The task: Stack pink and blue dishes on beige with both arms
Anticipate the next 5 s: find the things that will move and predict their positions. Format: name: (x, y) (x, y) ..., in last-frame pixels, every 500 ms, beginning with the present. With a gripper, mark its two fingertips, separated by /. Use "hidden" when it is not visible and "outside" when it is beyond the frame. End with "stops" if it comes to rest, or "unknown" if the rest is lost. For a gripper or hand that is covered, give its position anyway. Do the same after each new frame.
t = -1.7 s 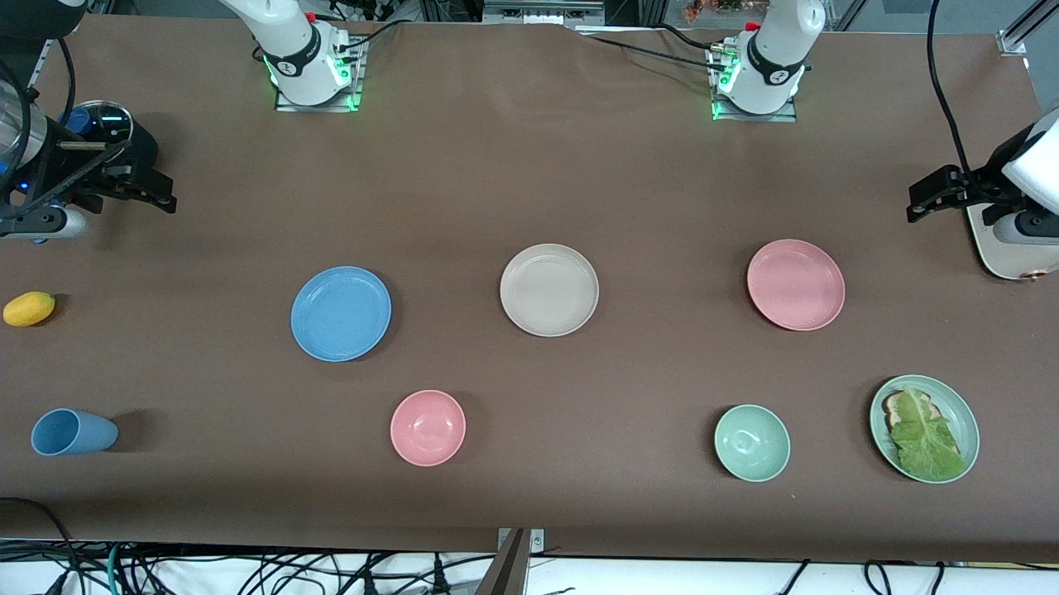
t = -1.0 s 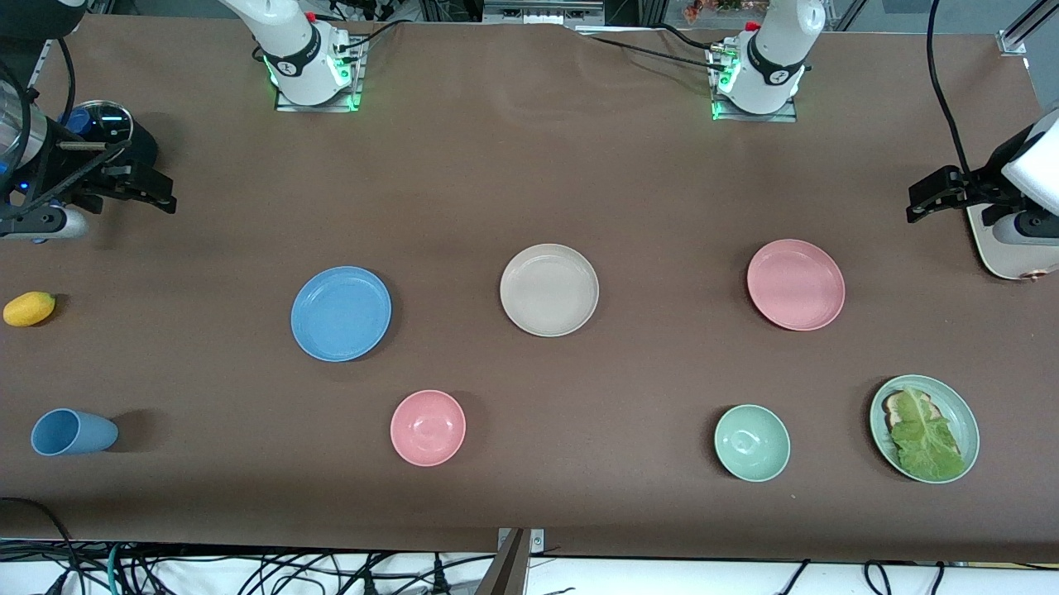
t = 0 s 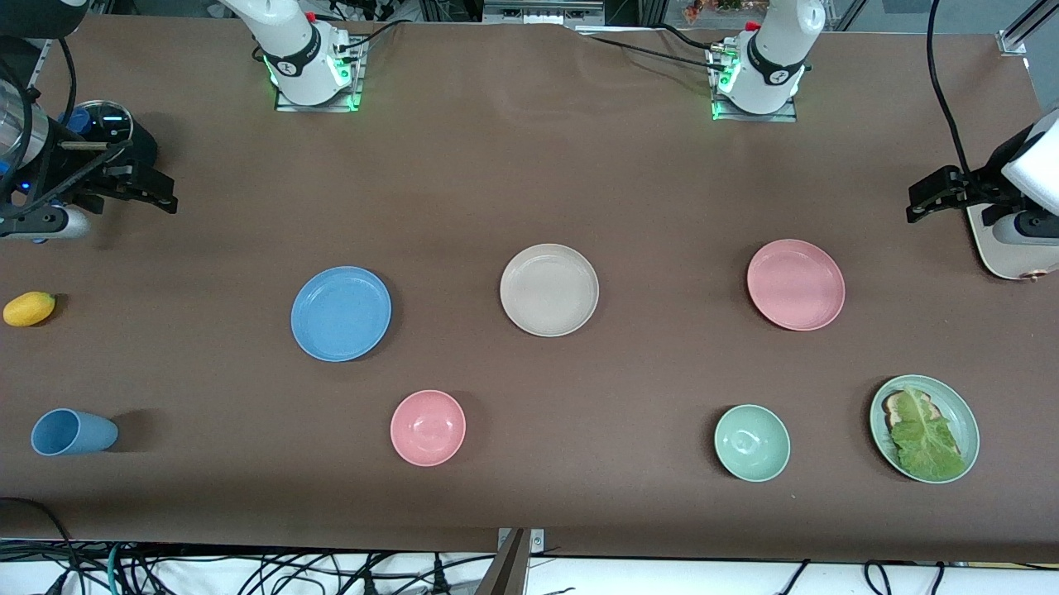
robot's left gripper: (911, 215)/(981, 218) (911, 215)/(981, 218) (910, 216)/(980, 219) (910, 217)/(980, 219) (911, 217)/(981, 219) (919, 243)/(982, 241) (904, 271)/(962, 268) (888, 300)/(939, 295) (855, 315)/(898, 310) (820, 297)/(862, 295) (836, 288)/(859, 289)

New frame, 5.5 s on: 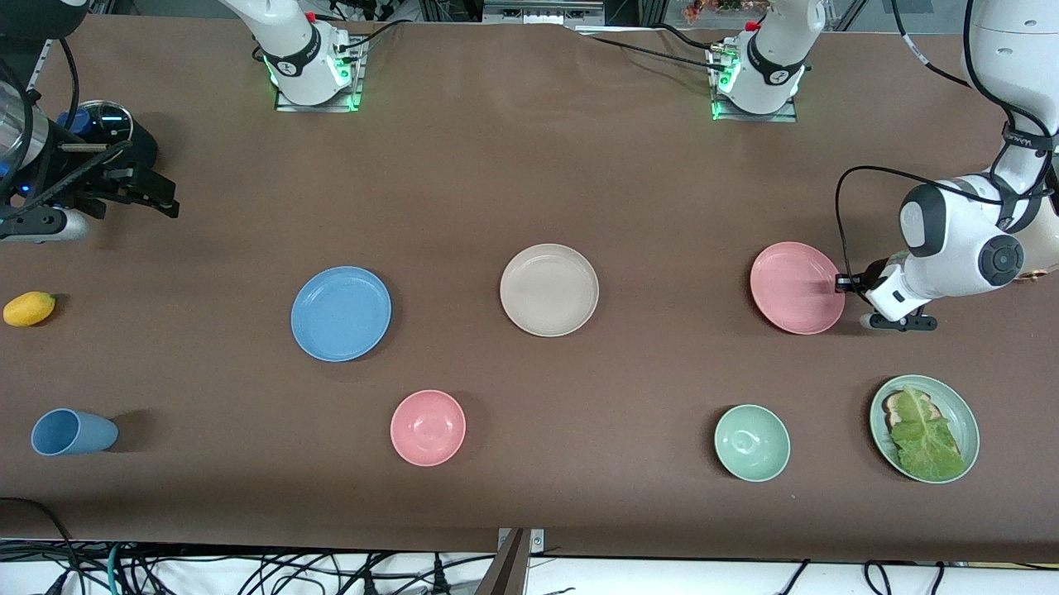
pink plate: (798, 288) (774, 294) (734, 301) (646, 309) (565, 312) (546, 304) (548, 293) stops
blue plate: (341, 312) (341, 312) (341, 312) (341, 312) (341, 312) (341, 312) (341, 312) (341, 312) (341, 311) (354, 302) (395, 295)
robot's left gripper: (839, 288)/(842, 288) (840, 289)/(842, 289) (789, 293)/(791, 293) (691, 291)/(693, 290) (607, 298)/(609, 297) (592, 291)/(594, 290) (593, 281)/(595, 281) (593, 281)/(604, 279) (590, 295)/(630, 287) (651, 319)/(694, 308) (743, 325)/(786, 316)
robot's right gripper: (107, 213)/(174, 212) (109, 214)/(176, 212) (109, 215)/(176, 213) (105, 223)/(172, 222) (108, 227)/(175, 227) (161, 277)/(221, 276) (235, 321)/(284, 319) (266, 310)/(309, 308) (287, 305)/(308, 304) (296, 307)/(300, 307) (305, 301)/(308, 300)

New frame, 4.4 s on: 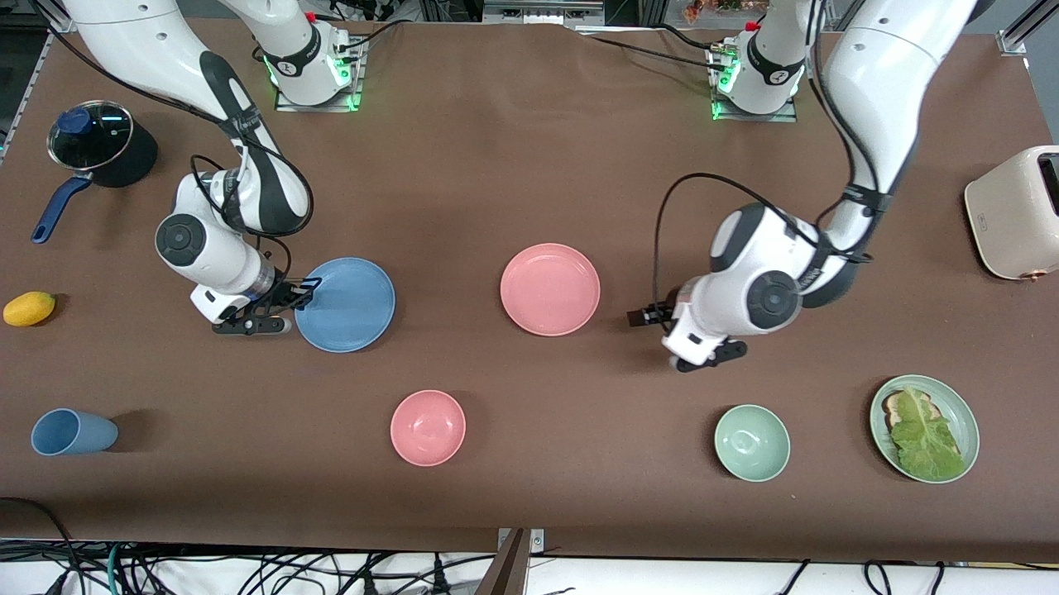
blue plate: (344, 304) (385, 296) (449, 290) (550, 287) stops
robot's left gripper: (634, 315)/(676, 304) (723, 325)/(766, 316) (794, 316)/(839, 312) (872, 298)/(926, 297) (896, 263)/(960, 261) (893, 236)/(959, 237) (893, 236)/(959, 236) (893, 236)/(959, 236) (902, 240)/(967, 239) stops
robot's right gripper: (297, 306)/(300, 306) (294, 306)/(296, 306) (403, 282)/(405, 282) (506, 267)/(508, 268) (501, 272)/(503, 273) (497, 271)/(506, 274) (448, 276)/(489, 291) (324, 295)/(377, 306) (227, 255)/(286, 260) (158, 214)/(219, 217) (152, 212)/(214, 213)

